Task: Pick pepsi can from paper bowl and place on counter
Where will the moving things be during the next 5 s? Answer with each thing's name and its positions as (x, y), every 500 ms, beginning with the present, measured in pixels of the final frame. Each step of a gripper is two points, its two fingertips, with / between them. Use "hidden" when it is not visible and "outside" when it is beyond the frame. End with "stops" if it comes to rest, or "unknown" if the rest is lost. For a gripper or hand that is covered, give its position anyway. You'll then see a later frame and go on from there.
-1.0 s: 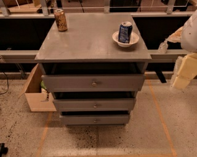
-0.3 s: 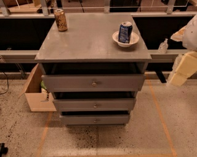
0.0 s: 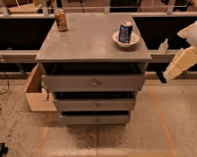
blue pepsi can: (125, 32) (125, 32) (125, 32) (125, 32) (125, 32) (125, 32) (125, 32) (125, 32) (125, 32) (121, 27) (114, 18)
robot gripper: (166, 76)/(178, 34) (156, 61)/(173, 27) (147, 52)/(165, 25) (138, 45)/(156, 25) (128, 40)/(147, 24) (124, 39)/(143, 24) (120, 37)/(139, 24) (116, 37)/(133, 24) (113, 37)/(127, 24) (110, 27)/(121, 18) (103, 16)/(114, 8)

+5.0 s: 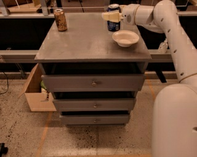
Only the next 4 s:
blue pepsi can: (114, 18) (100, 18) (91, 22) (86, 29) (83, 34) (82, 35) stops
robot gripper: (103, 16)/(114, 8) (90, 15)/(101, 8) (81, 19)/(91, 12) (76, 26)/(86, 19) (74, 32)/(84, 24) (73, 35)/(86, 24) (72, 40)/(91, 23) (85, 37)/(108, 19) (103, 34)/(129, 17)

